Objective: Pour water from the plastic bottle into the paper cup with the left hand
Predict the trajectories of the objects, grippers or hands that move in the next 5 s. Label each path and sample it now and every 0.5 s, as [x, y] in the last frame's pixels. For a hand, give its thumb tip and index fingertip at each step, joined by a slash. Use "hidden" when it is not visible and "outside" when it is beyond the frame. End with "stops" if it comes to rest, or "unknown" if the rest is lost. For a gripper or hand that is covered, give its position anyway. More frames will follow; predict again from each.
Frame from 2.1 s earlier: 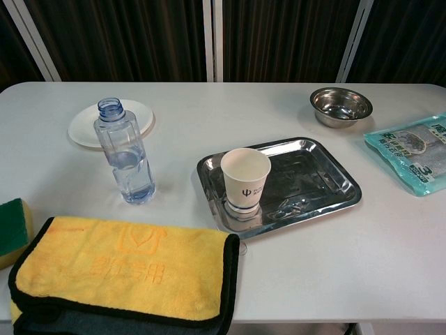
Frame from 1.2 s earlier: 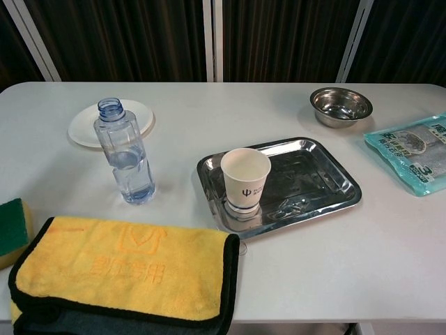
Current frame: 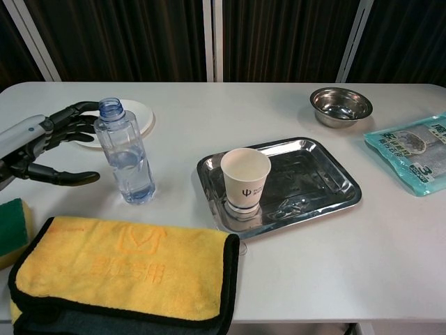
clear plastic water bottle: [125, 152] [125, 152] [125, 152] [125, 152] [125, 152] [122, 150] [110, 139] [107, 134] [108, 133] [120, 131] [141, 123]
left robot hand: [98, 176]/[103, 106] [125, 186]/[130, 120] [134, 183]/[144, 128] [140, 176]/[150, 136] [142, 164]/[149, 142] [141, 159]/[146, 141] [136, 144]/[134, 127] [135, 143]/[133, 126] [136, 148]/[136, 126] [145, 153]/[149, 122] [162, 148]/[171, 110]

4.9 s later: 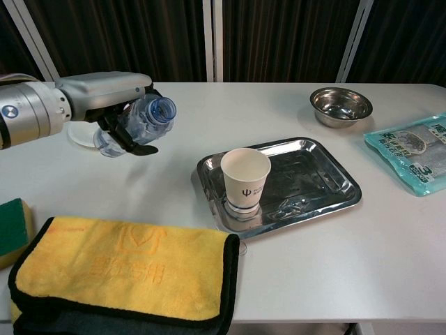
clear plastic water bottle: [135, 125] [164, 116] [174, 124] [182, 128] [187, 129] [194, 131] [195, 131] [195, 131] [195, 129] [196, 123] [172, 100]
left robot hand: [157, 150]/[164, 112] [183, 140]/[197, 102] [190, 148]/[208, 112] [192, 152]/[213, 116] [194, 152]/[217, 117] [199, 154]/[223, 119] [198, 153]/[224, 119] [198, 152]/[224, 119] [198, 152]/[224, 117] [205, 147]/[224, 108] [196, 119]/[195, 81]

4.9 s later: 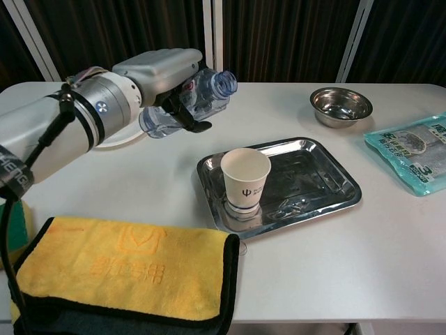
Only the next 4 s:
clear plastic water bottle: [188, 103] [106, 88] [69, 97] [67, 123] [71, 131] [75, 135] stops
left robot hand: [210, 125]/[211, 80] [139, 95]/[130, 82] [102, 100]/[93, 88] [98, 125]/[89, 113] [101, 131]/[93, 118] [104, 135]/[95, 121] [105, 136]/[103, 121] [108, 142]/[105, 98] [88, 118]/[84, 75]

